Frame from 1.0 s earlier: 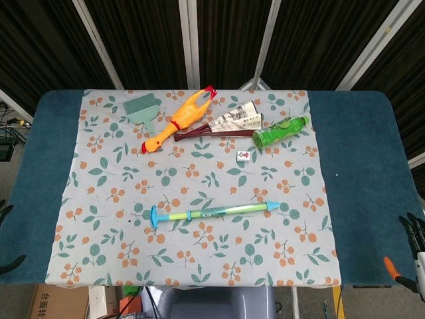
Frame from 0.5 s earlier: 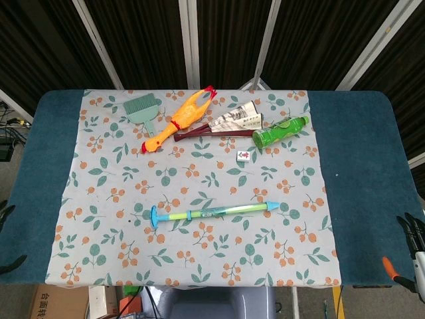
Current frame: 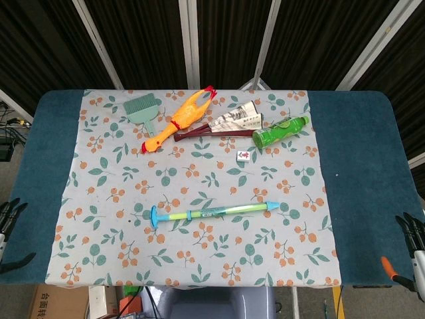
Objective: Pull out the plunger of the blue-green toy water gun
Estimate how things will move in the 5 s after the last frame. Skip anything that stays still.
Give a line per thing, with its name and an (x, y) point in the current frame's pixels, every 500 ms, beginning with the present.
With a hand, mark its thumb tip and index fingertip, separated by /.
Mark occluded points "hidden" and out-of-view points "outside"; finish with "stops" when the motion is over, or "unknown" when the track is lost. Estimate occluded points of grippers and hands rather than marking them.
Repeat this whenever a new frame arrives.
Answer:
blue-green toy water gun: (214, 211) (214, 211) (214, 211) (214, 211) (214, 212) (212, 212) (202, 210) (205, 212) (209, 213) stops
left robot hand: (35, 253)/(27, 203) (82, 224)/(86, 187) (138, 215)/(141, 197) (161, 221)/(163, 206) (164, 223)/(166, 209) (161, 219)/(162, 210) (150, 212)/(151, 204) (153, 212)/(154, 204) (156, 213)/(157, 205) (158, 213)/(158, 206) (159, 214)/(160, 207)
right robot hand: (382, 257)/(396, 216) (382, 257)/(395, 216) (383, 257)/(396, 216) (382, 258)/(396, 216) (382, 258)/(396, 216) (383, 258)/(397, 216) (377, 257)/(389, 215) (325, 238)/(328, 197) (276, 233)/(273, 196) (265, 229)/(262, 203) (265, 229)/(263, 209)

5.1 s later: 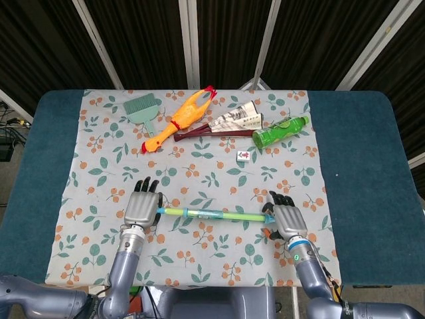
blue-green toy water gun: (212, 214) (212, 215) (212, 216) (212, 214) (211, 209) (210, 205) (211, 201) (211, 199) (213, 199) (215, 195) (216, 190)
left robot hand: (159, 214)/(160, 207) (159, 215)/(161, 208) (159, 216)/(160, 208) (157, 217)/(158, 209) (149, 213)/(149, 205) (136, 210)/(136, 201) (127, 207)/(127, 199) (120, 205)/(120, 197) (118, 206)/(118, 198) (119, 209)/(120, 193) (118, 215)/(121, 175)
right robot hand: (265, 229)/(263, 211) (264, 228)/(264, 211) (267, 227)/(266, 215) (270, 221)/(269, 210) (276, 215)/(276, 204) (284, 211)/(284, 199) (294, 207)/(295, 195) (301, 204)/(302, 192) (307, 203)/(309, 191) (311, 202)/(315, 183) (316, 206)/(324, 169)

